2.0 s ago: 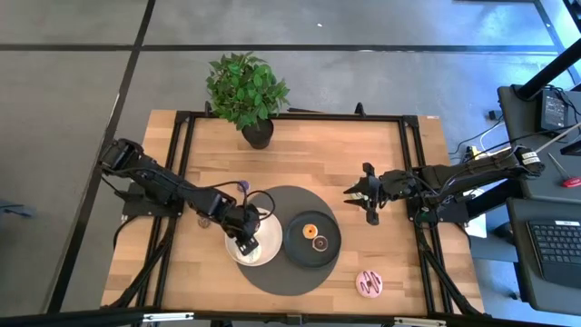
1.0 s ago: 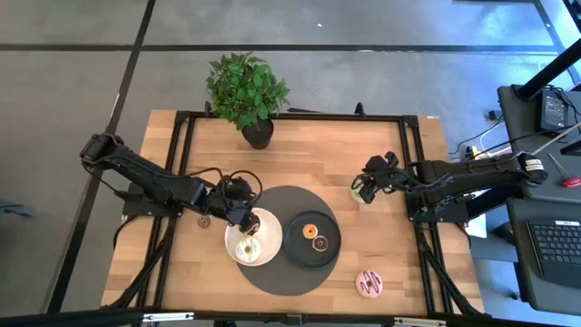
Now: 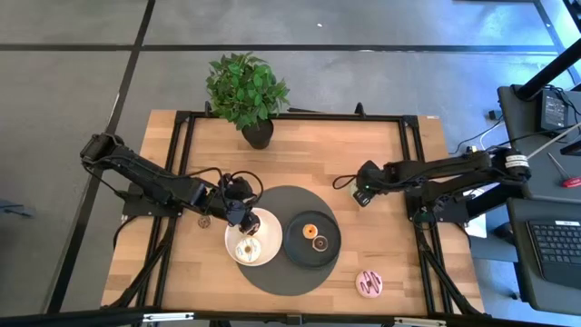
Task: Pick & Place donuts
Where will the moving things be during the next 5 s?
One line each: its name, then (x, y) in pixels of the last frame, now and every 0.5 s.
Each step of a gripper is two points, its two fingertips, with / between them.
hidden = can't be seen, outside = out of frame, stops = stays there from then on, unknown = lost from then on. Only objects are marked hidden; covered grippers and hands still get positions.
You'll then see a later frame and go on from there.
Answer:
green frosted donut: (360, 193) (350, 185) (339, 178) (312, 179) (292, 176) (290, 179) (288, 181) (286, 183) (287, 185) (280, 218) (273, 236)
robot's left gripper: (254, 196)/(258, 201) (255, 194)/(259, 199) (262, 187)/(266, 192) (276, 185)/(279, 189) (280, 183)/(284, 187) (280, 179)/(283, 183) (279, 180)/(282, 183) (280, 181)/(281, 182) (282, 185)/(282, 185) (271, 214)/(271, 214) (266, 230)/(266, 230)
robot's right gripper: (363, 188)/(369, 183) (366, 187)/(368, 185) (340, 173)/(340, 173) (314, 177)/(314, 176) (297, 169)/(297, 169) (293, 177)/(293, 176) (290, 182)/(290, 181) (289, 184)/(289, 183) (290, 190)/(291, 183) (323, 183)/(325, 170) (323, 183)/(326, 171)

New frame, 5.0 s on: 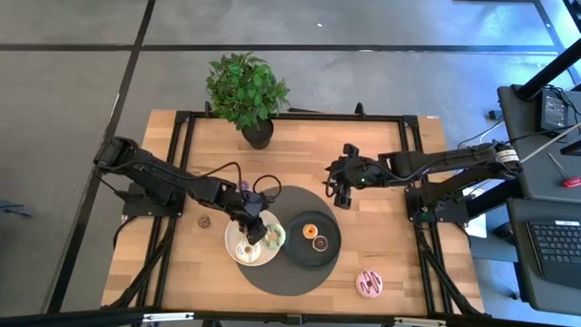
robot's left gripper: (266, 230)/(266, 230) (265, 233)/(265, 233) (262, 234)/(263, 234) (261, 232)/(261, 233) (260, 231)/(261, 232) (259, 232)/(260, 235) (256, 219)/(259, 225) (240, 185)/(246, 189) (238, 183)/(243, 186) stops

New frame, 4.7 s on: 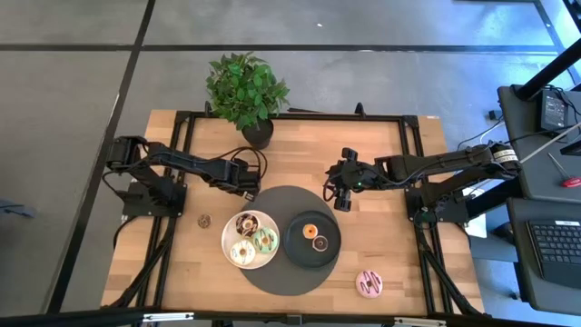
small purple donut: hidden hidden hidden (270, 182) (282, 178) (290, 175) stops
robot's left gripper: (237, 185)/(241, 187) (237, 185)/(242, 187) (239, 186)/(243, 188) (250, 182)/(250, 182) (287, 174)/(287, 175) stops
robot's right gripper: (324, 186)/(326, 174) (324, 186)/(326, 174) (324, 186)/(326, 174) (323, 186)/(325, 174) (306, 191)/(307, 179) (293, 188)/(294, 176) (291, 176)/(294, 167) (290, 176)/(292, 169) (291, 174)/(293, 169) stops

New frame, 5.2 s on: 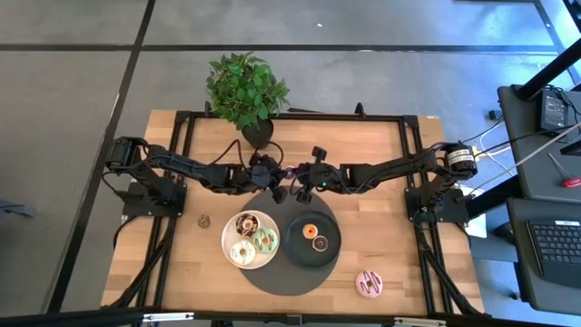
small purple donut: (290, 174) (296, 176) (307, 231) (307, 243) stops
robot's left gripper: (287, 173)/(287, 174) (284, 171)/(288, 177) (281, 173)/(284, 180) (283, 179)/(286, 186) (283, 180)/(286, 187) (283, 182)/(286, 189) (283, 182)/(286, 189) (283, 182)/(286, 189) (283, 182)/(286, 189) (283, 182)/(286, 189) (261, 200)/(264, 206)
robot's right gripper: (293, 170)/(293, 170) (298, 174)/(298, 174) (311, 233)/(311, 233) (306, 240)/(306, 240) (306, 241)/(306, 240) (307, 242)/(306, 239) (307, 243)/(306, 237) (308, 243)/(306, 238) (308, 243)/(306, 238) (308, 243)/(306, 238) (327, 229)/(325, 224)

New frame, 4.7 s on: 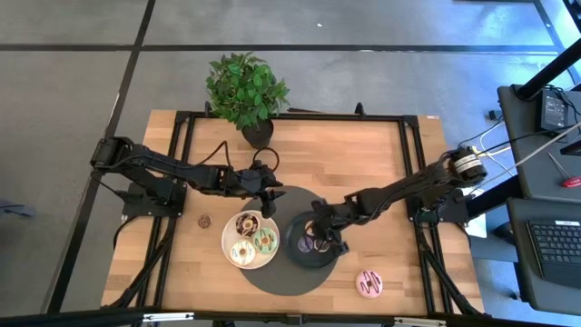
small brown sprinkled donut: (204, 221) hidden hidden hidden hidden hidden hidden hidden hidden (259, 192) (282, 183)
robot's left gripper: (283, 186)/(286, 192) (237, 201)/(241, 206) (217, 216)/(222, 220) (199, 214)/(203, 217) (200, 218)/(204, 220) (200, 218)/(204, 219) (198, 220)/(204, 223) (199, 221)/(203, 223) (219, 212)/(220, 212) (267, 191)/(267, 192) (282, 180)/(282, 181)
robot's right gripper: (315, 240)/(312, 234) (328, 221)/(326, 215) (321, 215)/(319, 210) (317, 206)/(315, 201) (328, 197)/(327, 192) (331, 201)/(330, 196) (331, 201)/(330, 196) (331, 199)/(330, 193) (328, 196)/(327, 191) (315, 197)/(313, 191) (295, 196)/(294, 190)

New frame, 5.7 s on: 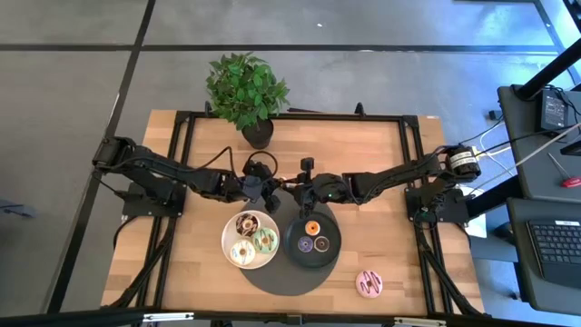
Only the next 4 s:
small brown sprinkled donut: (282, 183) (283, 182) (283, 181) (283, 181) (284, 180) (284, 179) (284, 178) (299, 201) (314, 224)
robot's right gripper: (283, 187)/(283, 181) (283, 190)/(284, 179) (283, 189)/(284, 181) (284, 184)/(285, 179) (285, 182)/(285, 180) (285, 180)/(286, 178) (287, 180)/(287, 178) (299, 203)/(298, 201) (317, 226)/(317, 224)

